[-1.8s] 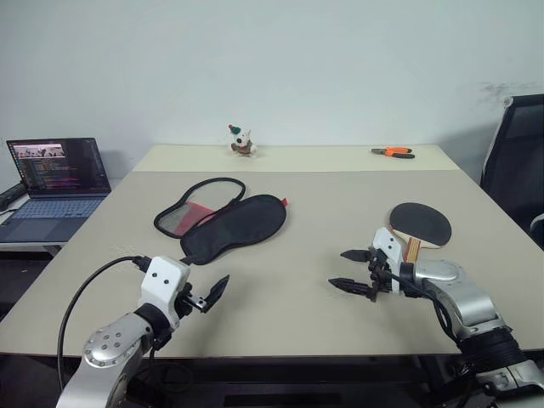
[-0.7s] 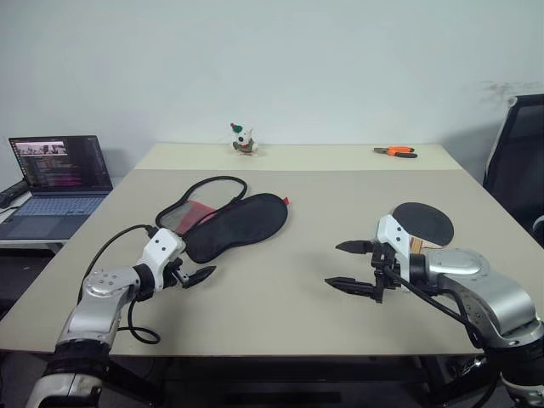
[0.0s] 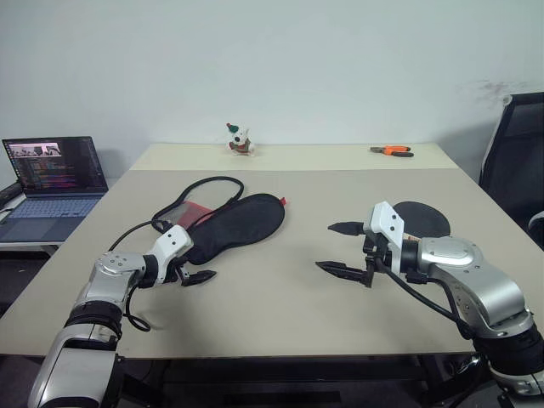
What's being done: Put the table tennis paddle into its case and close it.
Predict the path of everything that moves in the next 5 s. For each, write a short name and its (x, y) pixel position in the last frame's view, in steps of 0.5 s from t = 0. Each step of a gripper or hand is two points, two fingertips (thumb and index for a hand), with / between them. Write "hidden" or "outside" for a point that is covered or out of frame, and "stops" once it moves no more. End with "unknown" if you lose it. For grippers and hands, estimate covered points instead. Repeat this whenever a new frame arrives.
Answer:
black and red paddle case: (223, 220) (219, 225) (258, 222) (271, 227) (269, 226) (267, 226) (265, 226) (270, 227) (288, 231) (297, 233) (306, 234)
green ring zipper charm: hidden hidden hidden (266, 201) (262, 201) (259, 201) (258, 201) (260, 203) (265, 206) (268, 209) (271, 212)
left gripper: (217, 272)/(190, 247) (204, 266)/(200, 261) (271, 256)/(268, 252) (279, 260)/(273, 255) (253, 259)/(239, 245) (229, 257)/(213, 240) (219, 256)/(202, 240) (234, 257)/(219, 239) (256, 254)/(244, 235) (260, 255)/(248, 234) (263, 255)/(252, 234)
right gripper: (314, 263)/(327, 227) (318, 247)/(335, 216) (329, 253)/(345, 223) (328, 250)/(345, 222) (312, 250)/(334, 237) (292, 255)/(312, 244) (279, 257)/(292, 249) (297, 253)/(302, 249) (335, 250)/(338, 247) (347, 246)/(350, 243) (359, 242)/(362, 240)

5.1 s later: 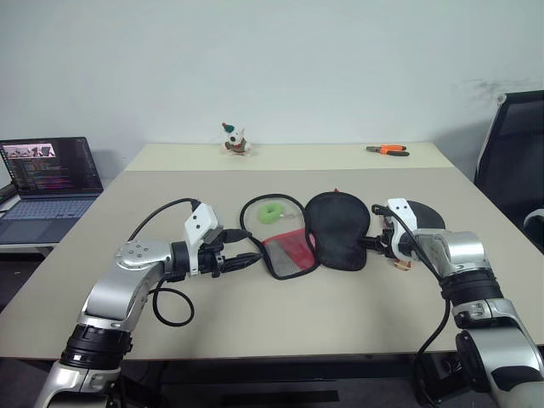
table tennis paddle: (414, 230) (414, 230) (414, 230) (411, 229) (406, 226) (384, 221) (347, 217) (335, 219) (335, 221) stops
left gripper: (263, 255)/(252, 234) (269, 254)/(259, 233) (269, 253)/(259, 232) (269, 253)/(259, 231) (271, 245)/(261, 224) (268, 246)/(259, 225) (267, 249)/(257, 228) (266, 250)/(256, 230) (265, 251)/(255, 231) (259, 249)/(248, 232) (246, 248)/(240, 242)
right gripper: (357, 242)/(361, 240) (382, 230)/(402, 223) (387, 238)/(414, 233) (388, 239)/(409, 236) (397, 238)/(408, 235) (380, 234)/(388, 232) (344, 233)/(352, 230) (328, 235)/(339, 232) (320, 235)/(339, 231) (308, 234)/(333, 221) (320, 247)/(339, 224)

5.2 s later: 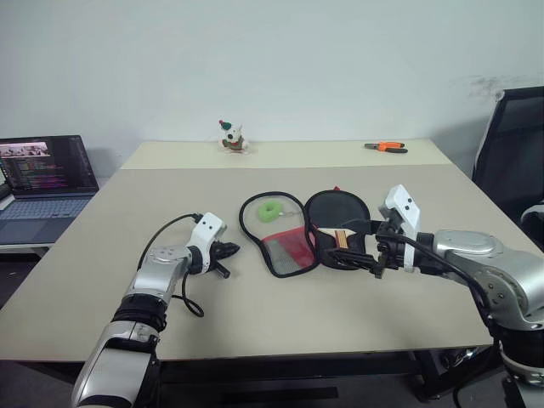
black and red paddle case: (306, 232) (318, 229) (333, 225) (336, 228) (338, 228) (335, 228) (328, 228) (318, 231) (295, 261) (294, 283) (297, 289)
table tennis paddle: (337, 224) (337, 224) (337, 224) (337, 224) (339, 224) (335, 224) (329, 224) (318, 227) (296, 253) (295, 273) (298, 279)
green ring zipper charm: (270, 211) hidden hidden hidden (272, 212) (269, 212) (263, 215) (259, 215) (254, 223) (256, 233) (257, 237)
left gripper: (241, 247)/(237, 246) (282, 223)/(279, 220) (332, 193)/(328, 190) (304, 200)/(301, 198) (250, 214)/(246, 212) (249, 222)/(246, 219) (250, 225)/(248, 222) (246, 250)/(244, 246) (244, 280)/(242, 277) (249, 292)/(246, 289) (250, 293)/(247, 290)
right gripper: (325, 252)/(341, 224) (341, 247)/(359, 221) (359, 239)/(381, 217) (364, 224)/(390, 211) (353, 230)/(377, 225) (344, 238)/(364, 235) (338, 239)/(347, 240) (324, 244)/(330, 244) (303, 275)/(308, 274) (307, 299)/(311, 296) (311, 307)/(316, 304)

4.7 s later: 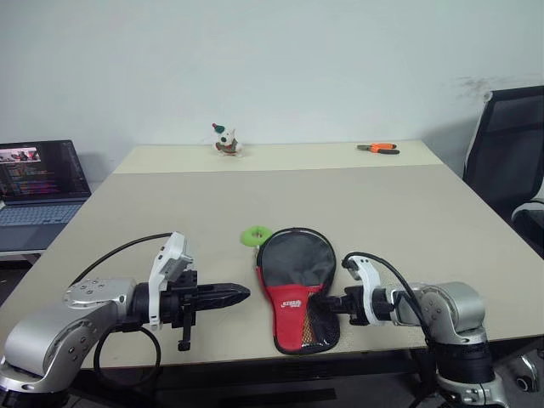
black and red paddle case: (297, 287) (297, 291) (296, 292) (300, 292) (302, 293) (301, 293) (301, 293) (302, 294) (305, 295) (311, 297) (314, 298)
table tennis paddle: (298, 277) (298, 280) (297, 282) (301, 282) (303, 283) (302, 283) (302, 283) (303, 284) (306, 285) (312, 287) (315, 288)
green ring zipper charm: (257, 236) (257, 238) (256, 238) (260, 237) (262, 237) (263, 237) (264, 236) (261, 229) hidden (311, 217) (315, 221)
left gripper: (251, 293)/(248, 290) (249, 293)/(246, 290) (242, 274)/(239, 272) (245, 257)/(228, 248) (258, 243)/(234, 231) (265, 240)/(249, 232) (264, 243)/(257, 238) (261, 235)/(256, 231) (269, 222)/(265, 218) (295, 220)/(292, 217) (314, 225)/(311, 221)
right gripper: (311, 303)/(315, 301) (311, 309)/(316, 307) (303, 269)/(319, 256) (284, 274)/(306, 253) (272, 287)/(295, 264) (272, 283)/(295, 263) (272, 282)/(293, 261) (274, 285)/(293, 264) (284, 295)/(304, 273) (292, 304)/(312, 282) (293, 307)/(314, 285)
human hand: outside outside outside outside outside outside outside outside outside (20, 162)/(37, 166) (19, 175)/(40, 178)

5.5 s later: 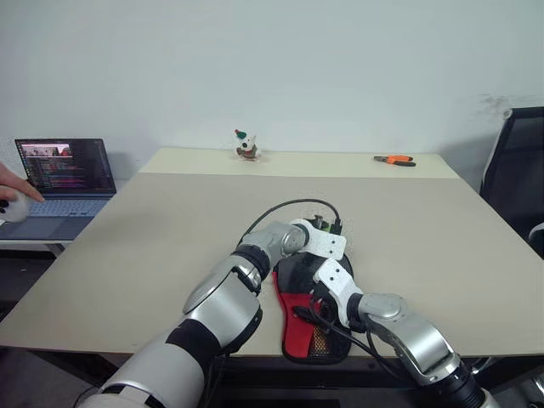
green ring zipper charm: (322, 228) (317, 230) (316, 230) (316, 227) (310, 226) (307, 226) (307, 226) (308, 225) (317, 218) (332, 223) (346, 241)
left gripper: (323, 232)/(320, 228) (317, 236)/(314, 219) (312, 247)/(307, 222) (307, 261)/(300, 231) (309, 276)/(301, 247) (307, 282)/(298, 255) (304, 283)/(296, 255) (306, 280)/(300, 254) (309, 278)/(304, 253) (313, 277)/(307, 254) (316, 278)/(309, 254)
right gripper: (292, 309)/(314, 286) (289, 307)/(311, 285) (298, 294)/(319, 274) (313, 274)/(334, 258) (320, 238)/(342, 231) (308, 225)/(330, 219) (302, 230)/(319, 223) (307, 228)/(316, 223) (319, 220)/(324, 216) (336, 226)/(340, 221) (352, 246)/(356, 241)
human hand: (15, 197)/(43, 200) outside outside outside outside outside (1, 231)/(8, 227) outside outside outside outside

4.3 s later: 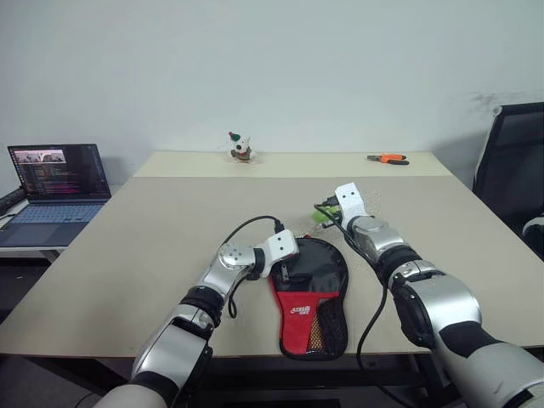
black and red paddle case: (309, 296) (312, 296) (315, 297) (317, 298) (317, 298) (318, 298) (318, 300) (319, 300) (321, 300) stops
table tennis paddle: (310, 286) (313, 286) (316, 287) (318, 287) (318, 287) (319, 288) (319, 289) (320, 290) (323, 290) stops
green ring zipper charm: (326, 214) (339, 233) (353, 251) (363, 266) (362, 266) (361, 264) (362, 259) (364, 256) hidden hidden hidden
left gripper: (312, 277)/(306, 253) (315, 278)/(308, 254) (317, 278)/(310, 255) (320, 279)/(312, 255) (321, 279)/(313, 255) (324, 280)/(315, 256) (329, 285)/(320, 258) (334, 291)/(324, 261) (339, 292)/(327, 262) (343, 292)/(331, 263) (345, 292)/(332, 263)
right gripper: (328, 216)/(332, 212) (344, 237)/(348, 232) (360, 257)/(365, 252) (371, 273)/(375, 268) (364, 272)/(368, 267) (362, 269)/(366, 264) (363, 265)/(367, 260) (366, 261)/(370, 257) outside outside outside

